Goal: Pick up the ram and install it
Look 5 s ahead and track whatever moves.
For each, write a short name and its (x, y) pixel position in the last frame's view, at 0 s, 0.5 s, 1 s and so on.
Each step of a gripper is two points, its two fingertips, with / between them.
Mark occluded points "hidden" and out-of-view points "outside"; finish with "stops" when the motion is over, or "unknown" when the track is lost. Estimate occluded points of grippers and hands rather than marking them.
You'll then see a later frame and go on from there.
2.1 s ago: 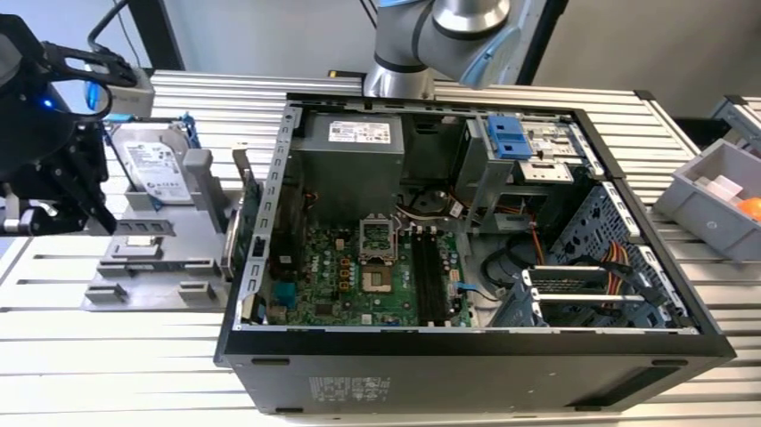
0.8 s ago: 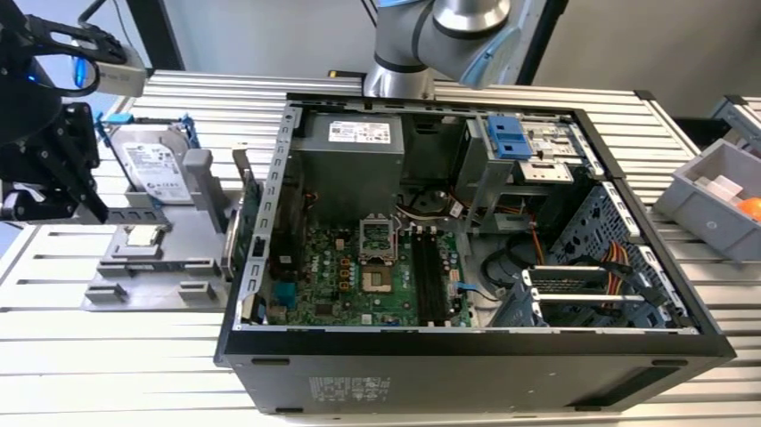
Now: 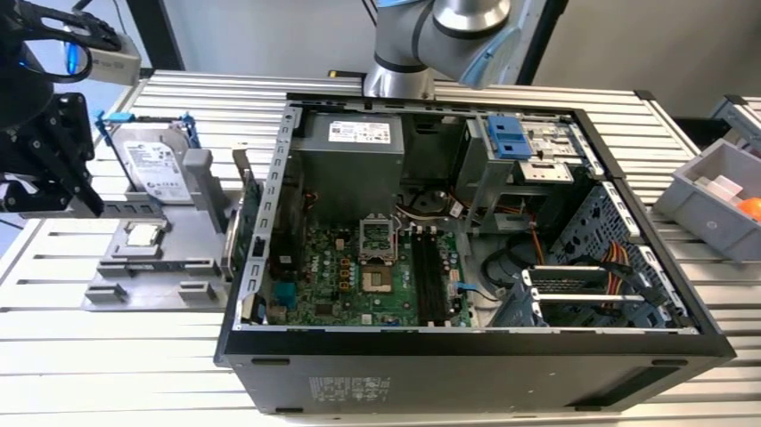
RAM stick: (90, 209) (88, 206) (87, 204) (85, 202) (84, 200) (82, 198) (79, 193) (75, 186) (71, 179) stops
gripper: (91, 211)/(91, 211) (88, 208)/(88, 208) (86, 204)/(86, 204) (84, 201)/(84, 201) (83, 200)/(83, 200) (82, 200)/(82, 200) (82, 199)/(82, 199) (77, 192)/(77, 192) (69, 181)/(69, 181) stops

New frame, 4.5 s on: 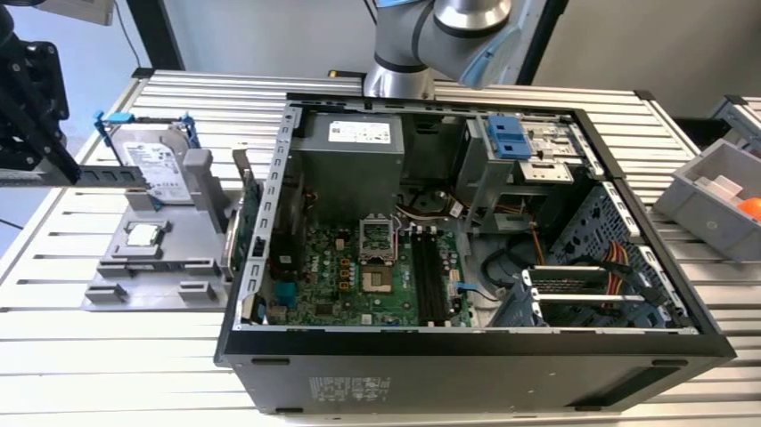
RAM stick: (69, 177) (69, 177) (69, 177) (77, 177) (86, 177) (94, 177) (104, 177) (114, 177) (125, 177) (136, 177) (144, 177)
gripper: (66, 177)/(66, 177) (67, 177)/(67, 177) (67, 177)/(67, 177) (74, 178)/(74, 178) (85, 178)/(85, 178) (93, 178)/(93, 178) (102, 178)/(102, 178) (114, 178)/(114, 178) (125, 179)/(125, 179) (137, 179)/(137, 179) (147, 179)/(147, 179)

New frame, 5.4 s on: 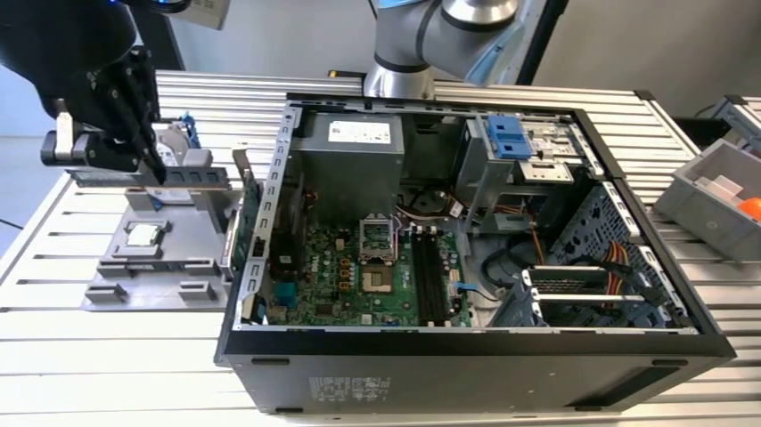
RAM stick: (150, 178) (160, 178) (169, 178) (178, 178) (188, 178) (199, 178) (211, 178) (222, 178) (225, 178) stops
gripper: (153, 179)/(153, 179) (162, 179)/(162, 179) (174, 180)/(174, 180) (182, 180)/(182, 180) (189, 180)/(189, 180) (201, 180)/(201, 180) (214, 180)/(214, 180) (225, 180)/(225, 180) stops

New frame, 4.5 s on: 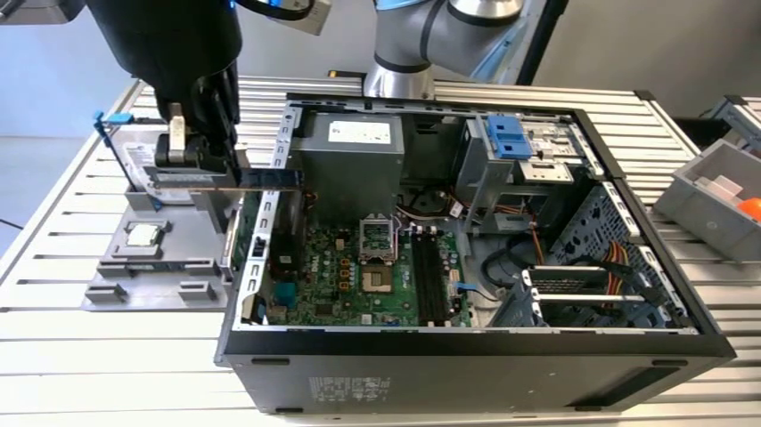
RAM stick: (226, 178) (228, 178) (234, 178) (244, 178) (255, 179) (265, 179) (276, 179) (282, 179) (289, 179) (295, 179) (301, 179)
gripper: (230, 181)/(230, 181) (231, 181)/(231, 181) (236, 181)/(236, 181) (246, 181)/(246, 181) (256, 181)/(256, 181) (266, 181)/(266, 181) (276, 181)/(276, 181) (285, 182)/(285, 182) (292, 182)/(292, 182) (297, 182)/(297, 182) (303, 182)/(303, 182)

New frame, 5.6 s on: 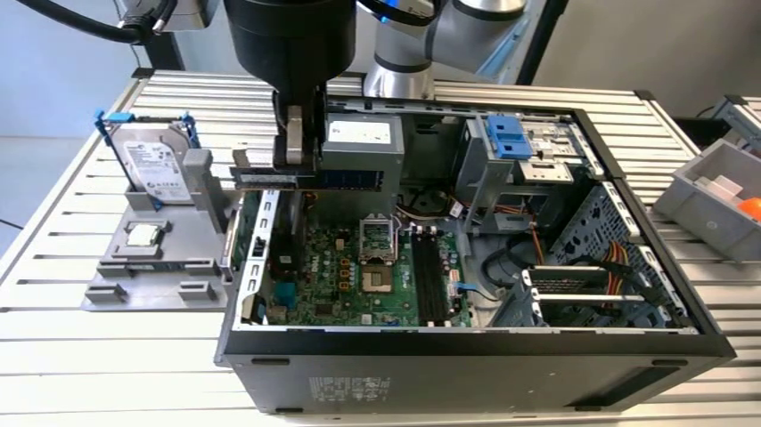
RAM stick: (308, 179) (314, 179) (320, 179) (328, 179) (334, 179) (342, 179) (349, 179) (356, 179) (363, 179) (370, 179) (377, 179)
gripper: (310, 182)/(310, 182) (316, 182)/(316, 182) (322, 182)/(322, 182) (330, 182)/(330, 182) (337, 183)/(337, 183) (345, 183)/(345, 183) (352, 183)/(352, 183) (359, 183)/(359, 183) (366, 183)/(366, 183) (373, 183)/(373, 183) (380, 183)/(380, 183)

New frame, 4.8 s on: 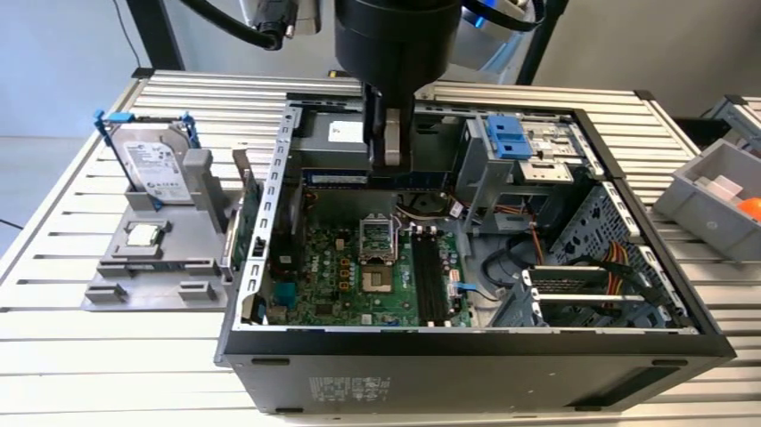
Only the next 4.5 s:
RAM stick: (375, 179) (382, 179) (389, 179) (396, 179) (404, 179) (413, 179) (420, 179) (426, 179) (432, 179) (438, 179)
gripper: (377, 183)/(377, 183) (384, 184)/(384, 184) (390, 184)/(390, 184) (397, 184)/(397, 184) (405, 184)/(405, 184) (413, 183)/(413, 183) (423, 183)/(423, 183) (432, 183)/(432, 183) (438, 183)/(438, 183) (439, 183)/(439, 183)

